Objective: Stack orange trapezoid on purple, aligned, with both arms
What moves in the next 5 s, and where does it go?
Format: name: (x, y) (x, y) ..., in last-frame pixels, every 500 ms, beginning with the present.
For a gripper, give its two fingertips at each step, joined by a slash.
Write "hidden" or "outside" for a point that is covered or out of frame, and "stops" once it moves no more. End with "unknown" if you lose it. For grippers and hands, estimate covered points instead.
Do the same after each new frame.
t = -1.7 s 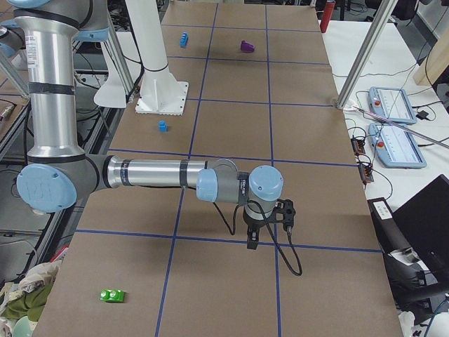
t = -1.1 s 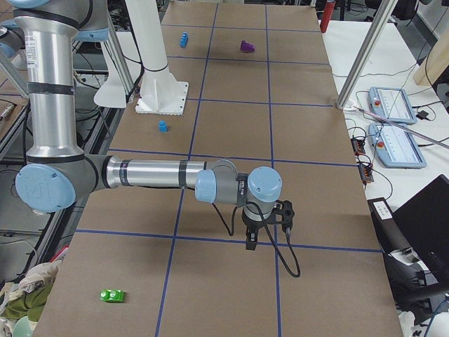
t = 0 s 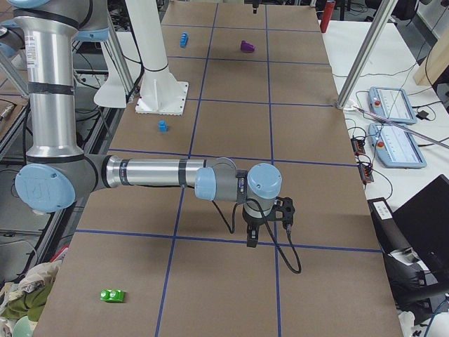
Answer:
purple trapezoid block: (247, 47) (247, 47) (247, 47) (247, 47) (251, 48) (255, 48) (258, 57) (261, 75) (264, 93) (264, 99) (263, 100)
robot's left gripper: (256, 9)/(254, 15) (248, 29)/(247, 35) (243, 39)/(241, 45) (243, 43)/(240, 49) (242, 46)/(241, 49) (245, 45)/(244, 47) (256, 55)/(253, 58) (259, 76)/(256, 79) (260, 93)/(257, 97) (259, 97)/(256, 101) (260, 96)/(254, 102)
robot's right gripper: (252, 216)/(250, 241) (252, 216)/(250, 241) (252, 217)/(250, 242) (252, 217)/(250, 242) (252, 216)/(250, 241) (253, 215)/(251, 240) (255, 208)/(254, 233) (258, 202)/(259, 227) stops

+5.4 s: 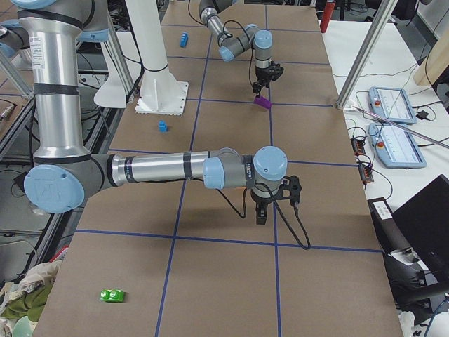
orange trapezoid block: hidden hidden hidden (243, 183) (243, 183) (244, 181) (247, 174) (253, 157) (262, 124) (269, 97) (265, 95)
robot's left gripper: (266, 90)/(258, 99) (271, 70)/(263, 79) (269, 46)/(260, 55) (267, 42)/(259, 51) (267, 42)/(258, 51) (266, 43)/(258, 51) (266, 43)/(258, 51) (269, 36)/(261, 45) (275, 21)/(267, 29) (276, 7)/(267, 15) (274, 7)/(266, 14)
robot's right gripper: (260, 194)/(260, 218) (260, 173)/(258, 194) (249, 166)/(247, 185) (241, 168)/(240, 185) (241, 174)/(240, 191) (242, 178)/(241, 189) (242, 177)/(242, 183) (255, 154)/(255, 160) (267, 115)/(265, 121) (267, 93)/(264, 97) (258, 89)/(255, 92)

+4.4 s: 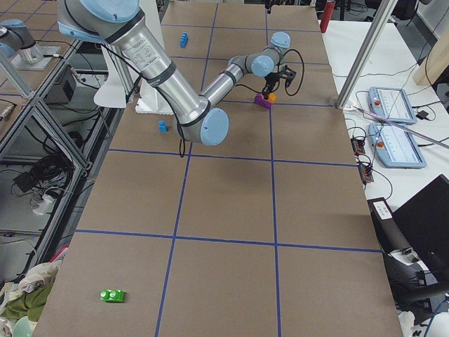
orange trapezoid block: (269, 97) (266, 95) (262, 93) stops
robot's right gripper: (268, 95)/(265, 100) (259, 89)/(256, 92) (259, 91)/(255, 94) (260, 90)/(257, 93) (260, 92)/(257, 95) stops

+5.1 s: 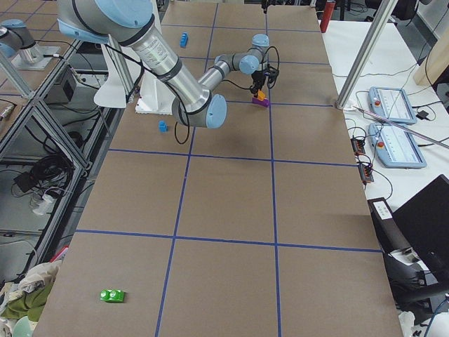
robot's left gripper: (272, 8)/(264, 15) (272, 8)/(264, 15) (272, 7)/(264, 15) (272, 6)/(264, 14) outside/(264, 3) outside outside outside outside outside outside/(250, 0)
robot's right gripper: (258, 95)/(255, 98) (258, 95)/(255, 98) (261, 90)/(255, 97) (265, 81)/(258, 91) (270, 95)/(266, 109) (274, 149)/(276, 167) (256, 197)/(262, 219) (243, 213)/(247, 237) (242, 213)/(244, 237) stops

